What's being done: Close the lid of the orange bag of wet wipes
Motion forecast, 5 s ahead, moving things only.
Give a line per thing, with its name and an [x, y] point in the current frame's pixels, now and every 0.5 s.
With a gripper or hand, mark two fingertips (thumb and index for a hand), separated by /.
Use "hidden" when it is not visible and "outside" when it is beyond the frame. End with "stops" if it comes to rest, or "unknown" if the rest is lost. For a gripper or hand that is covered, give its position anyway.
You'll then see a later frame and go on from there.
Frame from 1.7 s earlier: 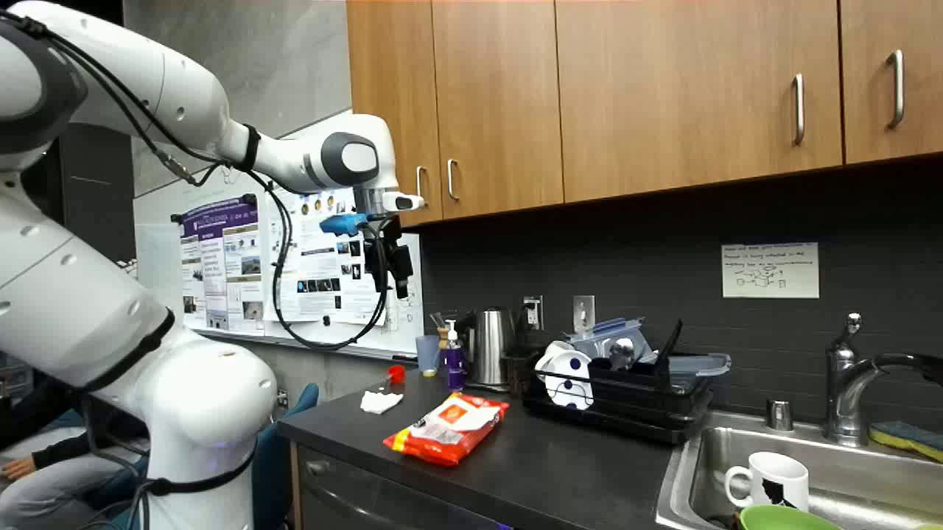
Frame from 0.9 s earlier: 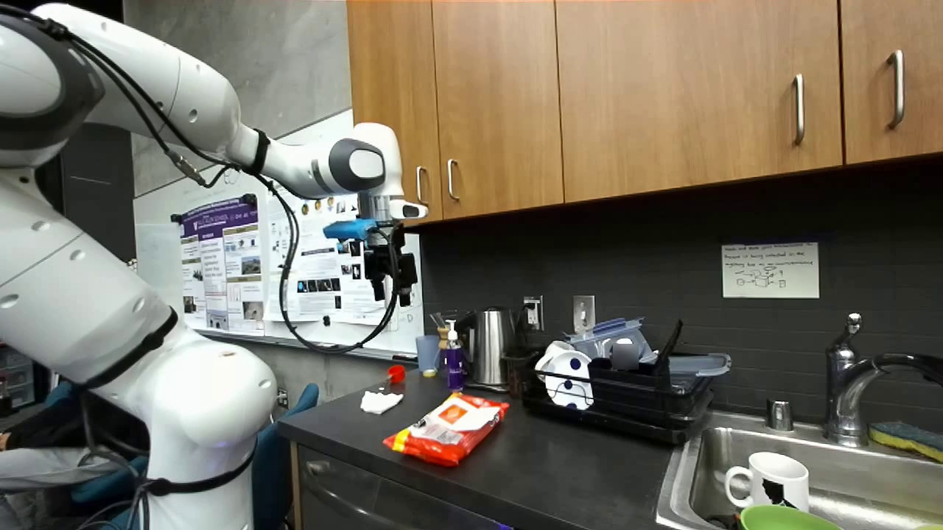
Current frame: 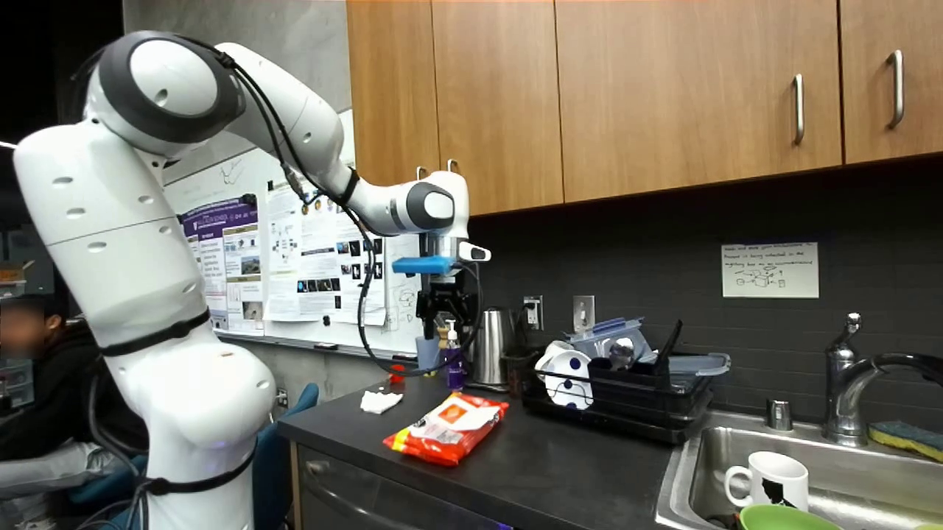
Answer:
gripper: [462, 345]/[431, 340] [492, 354]/[459, 350] [496, 354]/[463, 350] [507, 375]/[474, 369] [537, 401]/[501, 394] [555, 416]/[518, 408] [562, 428]/[525, 417] [554, 437]/[517, 423] [545, 437]/[508, 422] [532, 441]/[496, 424] [519, 441]/[483, 423]

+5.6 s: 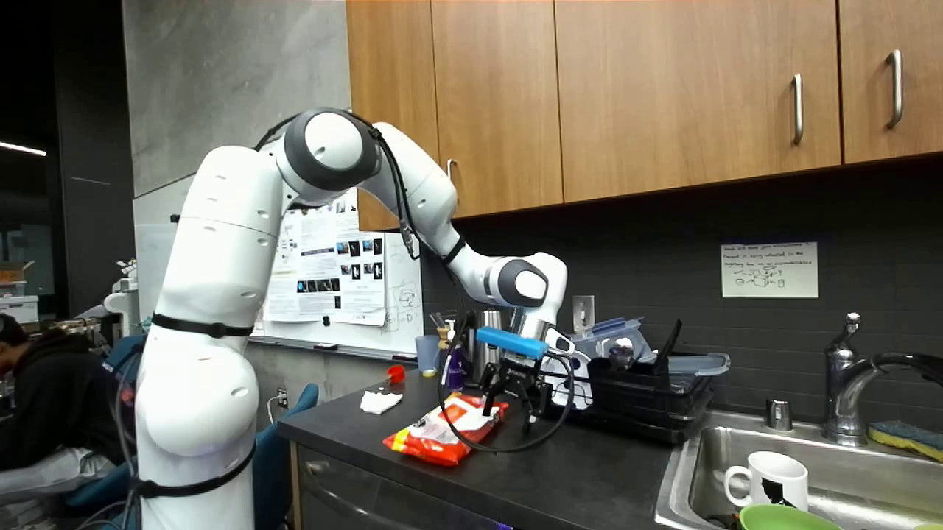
white wipes lid: [474, 420] [474, 420] [474, 420] [472, 420] [468, 418] [465, 416] [462, 413] [459, 410] [457, 407] [453, 408] [449, 411]
human hand: outside outside outside outside outside [48, 456]/[44, 465] [7, 424]/[5, 433] outside outside outside outside
gripper: [523, 433]/[486, 417] [530, 433]/[493, 418] [534, 444]/[497, 428] [528, 452]/[492, 433] [516, 451]/[483, 428] [509, 450]/[478, 425] [503, 442]/[471, 418] [489, 430]/[458, 407] [475, 426]/[444, 404] [465, 431]/[433, 410] [463, 436]/[430, 416]

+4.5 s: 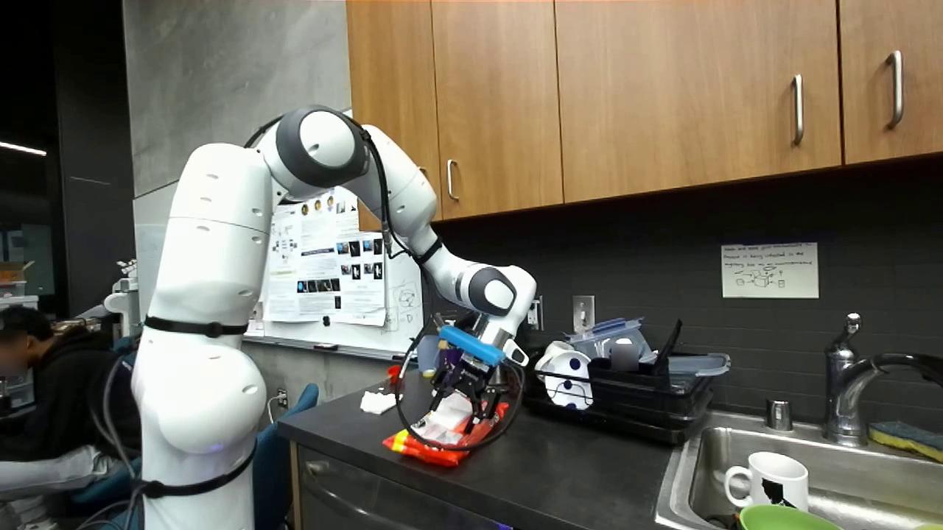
gripper: [464, 432]/[432, 411] [463, 436]/[430, 416] [466, 430]/[432, 414] [460, 428]/[426, 413] [461, 427]/[426, 413] [466, 421]/[430, 411] [468, 409]/[432, 399] [460, 407]/[440, 401] [446, 410]/[446, 410] stops

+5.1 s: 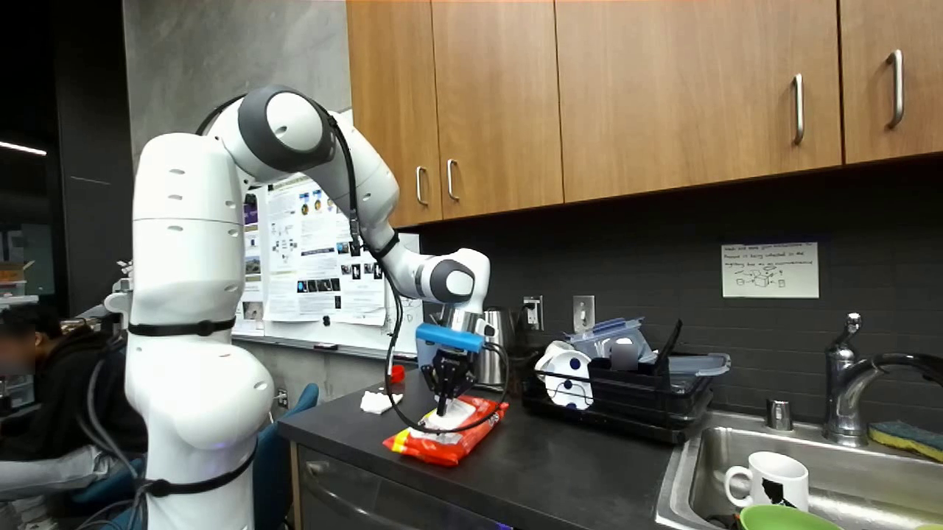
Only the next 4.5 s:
gripper: [441, 414]/[440, 414] [440, 420]/[439, 420] [440, 421]/[439, 421] [440, 421]/[440, 421] [456, 416]/[439, 411] [479, 400]/[443, 391] [488, 389]/[451, 381] [494, 385]/[459, 379] [497, 380]/[462, 378] [487, 375]/[449, 375]

